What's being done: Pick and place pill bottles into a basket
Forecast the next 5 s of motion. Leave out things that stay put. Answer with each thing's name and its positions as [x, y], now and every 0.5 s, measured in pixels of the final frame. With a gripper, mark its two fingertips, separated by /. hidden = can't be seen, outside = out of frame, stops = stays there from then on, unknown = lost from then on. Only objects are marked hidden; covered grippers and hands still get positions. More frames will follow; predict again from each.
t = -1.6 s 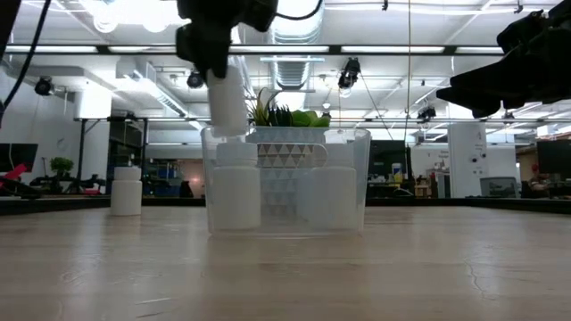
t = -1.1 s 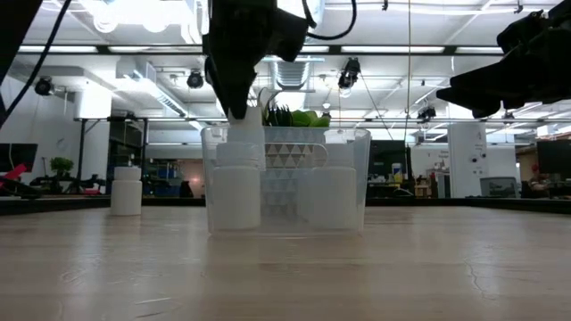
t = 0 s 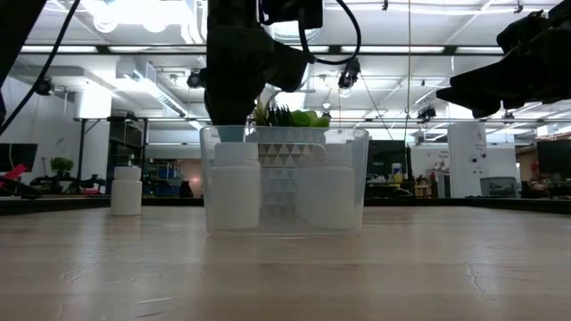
robot's left gripper: [234, 151]/[235, 147] [229, 156]/[230, 149] [231, 130]/[233, 119] [220, 79]/[226, 66] [181, 95]/[188, 90] [131, 121]/[134, 119] [120, 123]/[131, 120] [123, 130]/[134, 128] [128, 130]/[140, 128] [115, 129]/[133, 130] [121, 138]/[141, 136]

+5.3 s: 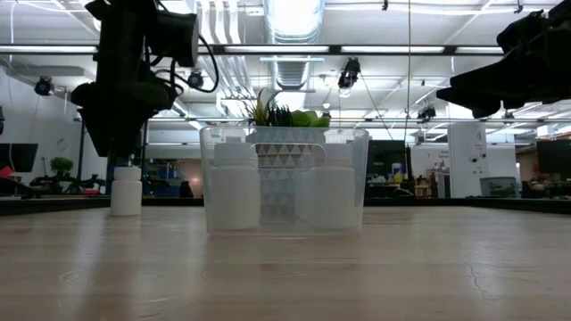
white pill bottle: [127, 192] [127, 192] [127, 192] [127, 192] [126, 191] [121, 198] [134, 202] [156, 202] [180, 203] [199, 204] [187, 204]
robot's left gripper: [108, 152]/[127, 152] [124, 159]/[144, 157] [125, 160]/[144, 159] [118, 169]/[136, 168] [123, 169]/[136, 168] [129, 155]/[133, 154] [155, 126]/[156, 125] [171, 120]/[173, 119] [199, 109]/[200, 107] [215, 103]/[227, 87] [201, 114]/[230, 81]

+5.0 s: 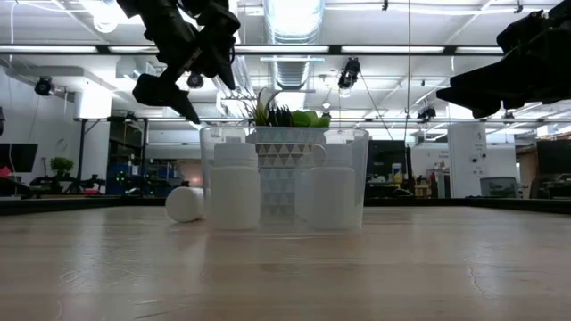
robot's left gripper: [201, 114]/[230, 81] [164, 132]/[204, 108] [185, 169]/[230, 148] [182, 164]/[225, 142] [167, 172]/[211, 154] [159, 185]/[205, 168] [156, 196]/[203, 181] [138, 210]/[180, 200] [157, 197]/[188, 180] [176, 166]/[156, 155] [216, 151]/[184, 154]

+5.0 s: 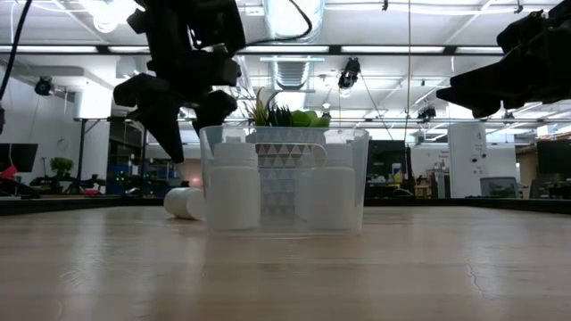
robot's left gripper: [216, 151]/[184, 154] [207, 176]/[170, 176] [195, 210]/[158, 211] [183, 163]/[175, 161] [210, 23]/[211, 10] outside outside outside outside outside outside
robot's right gripper: [450, 84]/[437, 95] [450, 84]/[437, 95] [450, 84]/[437, 95] [450, 84]/[437, 95] [450, 84]/[437, 95] [450, 83]/[437, 94] [447, 76]/[436, 82] outside/[455, 25] outside outside outside

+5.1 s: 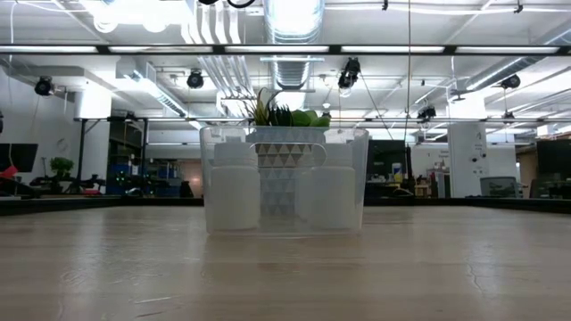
white pill bottle: hidden hidden hidden hidden hidden hidden hidden hidden hidden [265, 103] [260, 148]
robot's right gripper: outside outside outside outside outside outside outside outside [284, 27]/[280, 40] [268, 82]/[267, 89] [261, 129]/[260, 132]

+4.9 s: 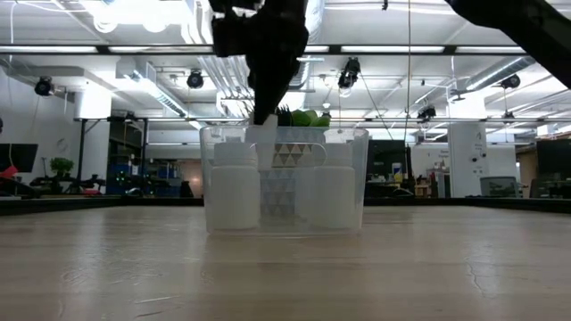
white pill bottle: [261, 142] [256, 174] [252, 174] [251, 181] [250, 187] stops
clear plastic basket: [284, 181] [278, 181] [275, 181] [272, 181] stops
robot's right gripper: [261, 122]/[261, 126] [256, 143]/[256, 146] [251, 149]/[250, 151] [251, 157]/[249, 158] [251, 157]/[249, 158] [241, 110]/[240, 117] [244, 80]/[248, 91] [234, 53]/[241, 68] outside outside outside

